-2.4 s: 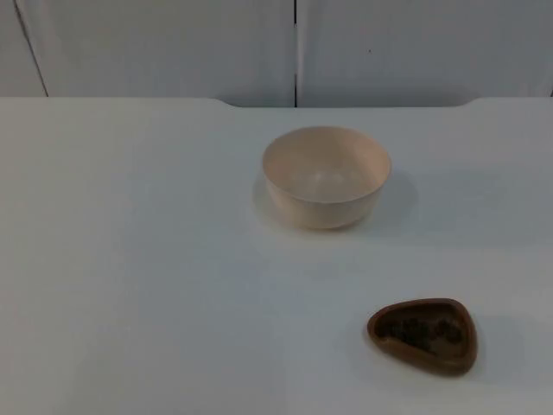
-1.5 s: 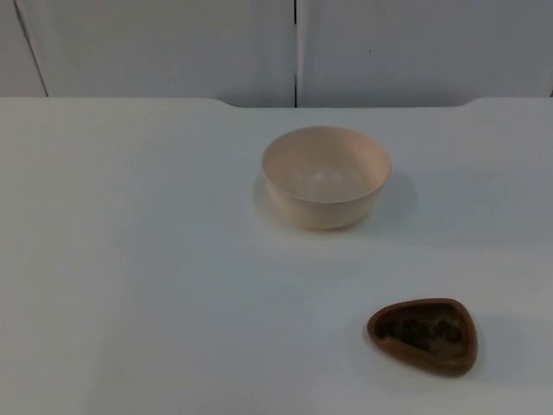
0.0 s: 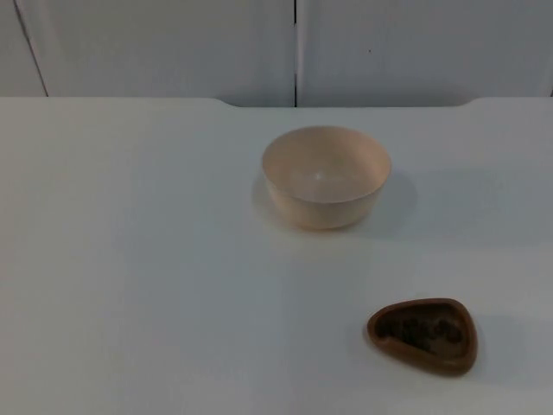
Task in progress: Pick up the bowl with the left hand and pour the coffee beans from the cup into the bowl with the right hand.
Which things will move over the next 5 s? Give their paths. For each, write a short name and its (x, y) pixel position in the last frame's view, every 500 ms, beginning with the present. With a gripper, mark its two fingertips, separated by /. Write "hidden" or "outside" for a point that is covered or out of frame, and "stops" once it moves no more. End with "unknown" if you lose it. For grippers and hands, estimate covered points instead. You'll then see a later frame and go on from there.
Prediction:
robot's left gripper: outside outside outside outside outside outside outside/(347, 4) (271, 6)/(361, 10) (278, 23)/(364, 32) (281, 24)/(365, 34) (221, 20)/(310, 31)

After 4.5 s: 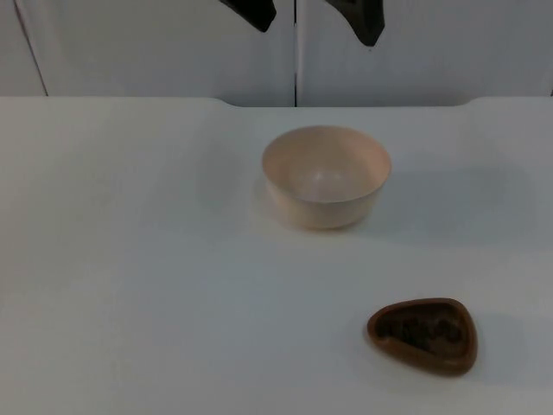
beige plastic bowl: (327, 177) (327, 177) (327, 177) (326, 177) (325, 177) (325, 177) (325, 177) (323, 162) (321, 143) (293, 91) (249, 109)
robot's left gripper: (281, 24)/(365, 34) (221, 20)/(310, 31) (212, 154)/(288, 153) (213, 144)/(283, 139) (209, 167)/(275, 164) (225, 170)/(290, 168) (236, 169)/(290, 167) (265, 166)/(267, 166) (259, 126)/(260, 126) (224, 63)/(225, 63) (172, 68)/(174, 68)

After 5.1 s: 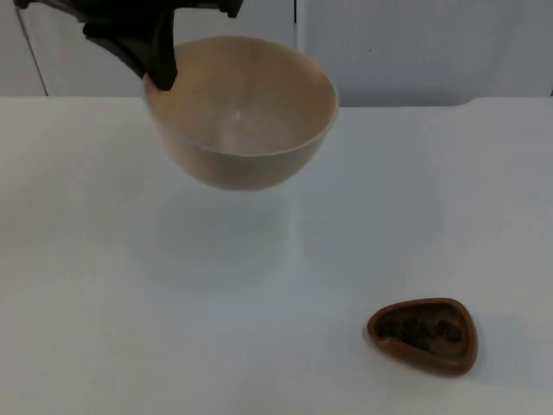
beige plastic bowl: (240, 112) (184, 213) (219, 253) (250, 260) (257, 259) (209, 233) (207, 232) (208, 234) (209, 236) (216, 259) (223, 282)
robot's left gripper: (160, 82)/(161, 82) (102, 177)/(104, 177) (141, 213)/(142, 213) (167, 217)/(169, 217) (172, 218)/(174, 218) (122, 201)/(124, 202) (120, 201)/(122, 201) (119, 201)/(121, 202) (120, 202)/(122, 202) (139, 250)/(140, 250) (140, 250)/(142, 250)
robot's right gripper: outside outside outside outside outside outside outside outside outside outside (480, 236)/outside

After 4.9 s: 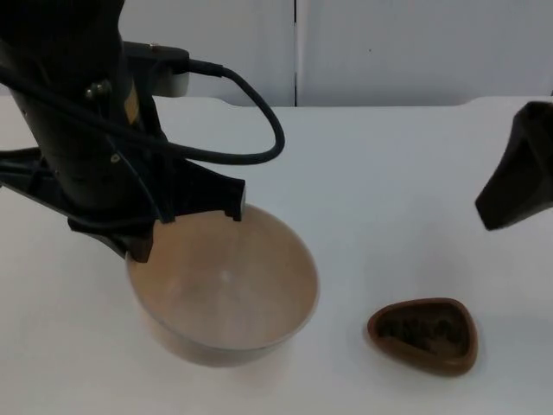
robot's right gripper: (495, 219)/outside (445, 208)/(538, 213) (477, 224)/outside (477, 236)/outside (460, 269)/outside (437, 335)/(538, 346) (432, 311)/(527, 326) (429, 334)/(519, 344) (424, 342)/(502, 351) (429, 336)/(478, 342) (448, 338)/(463, 340)

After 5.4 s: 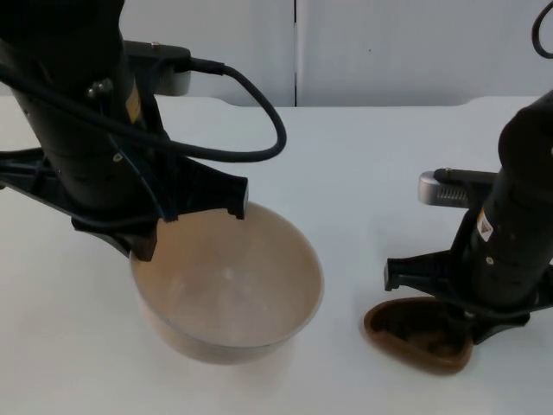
brown wooden cup: (422, 333) (435, 319) (434, 230) (420, 127) (393, 119) (379, 119) (376, 109) (363, 98) (337, 121) (326, 115) (318, 95)
coffee beans: (414, 329) (425, 319) (421, 232) (404, 130) (376, 124) (361, 129) (357, 125) (342, 116) (315, 141) (303, 137) (293, 123)
robot's right gripper: (448, 338)/(463, 340) (463, 313)/(476, 314) (467, 216)/(480, 215) (452, 99)/(465, 98) (413, 111)/(426, 109) (413, 109)/(427, 104) (404, 94)/(418, 88) (389, 69)/(403, 61) (353, 95)/(365, 84) (342, 76)/(353, 64) (327, 55)/(337, 41)

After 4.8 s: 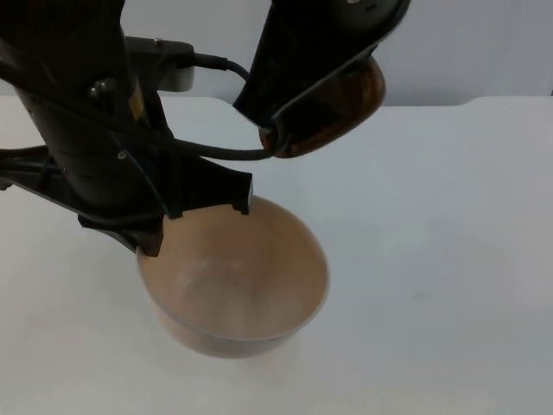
brown wooden cup: (322, 99) (315, 90) (315, 78) (319, 63) (321, 49) (321, 44) (321, 43) (319, 50) (335, 58) (364, 67) (364, 92)
coffee beans: (299, 123) (281, 158) (258, 253) (242, 315) stops
robot's right gripper: (333, 62)/(344, 48) (314, 43)/(324, 28) (315, 29)/(323, 13) (315, 13)/outside outside outside outside (316, 11)/outside outside (407, 53)/(419, 44) (384, 67)/(396, 60)

